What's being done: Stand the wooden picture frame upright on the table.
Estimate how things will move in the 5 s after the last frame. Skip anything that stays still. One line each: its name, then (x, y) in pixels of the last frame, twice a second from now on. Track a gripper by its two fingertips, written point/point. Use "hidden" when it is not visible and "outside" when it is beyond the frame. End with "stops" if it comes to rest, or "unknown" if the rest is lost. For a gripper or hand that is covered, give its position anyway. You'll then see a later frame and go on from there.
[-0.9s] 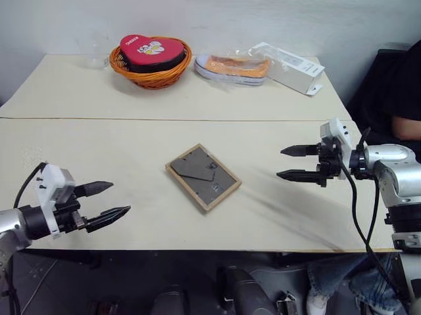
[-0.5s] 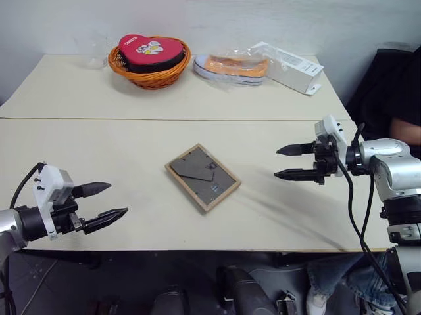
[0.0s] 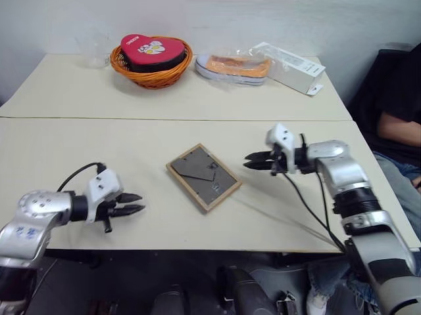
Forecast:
wooden picture frame: (203, 177) (205, 177) (207, 177) (208, 177) (209, 169) (210, 162) (210, 159) (209, 157) (211, 154) (212, 145) (212, 136)
left gripper: (143, 198)/(145, 207) (159, 194)/(162, 200) (175, 191)/(178, 194) (192, 190)/(196, 190) (199, 188)/(203, 187) (206, 186)/(210, 184) (207, 185)/(211, 182) (206, 183)/(210, 181) (202, 180)/(208, 180) (178, 165)/(189, 178) (154, 151)/(170, 175)
right gripper: (244, 157)/(243, 165) (240, 167)/(239, 173) (236, 177)/(236, 181) (231, 186)/(231, 188) (226, 169)/(223, 179) (222, 151)/(216, 169) (220, 147)/(214, 160) (230, 157)/(226, 146) (229, 157)/(227, 135) (226, 156)/(223, 146) (224, 156)/(220, 157)

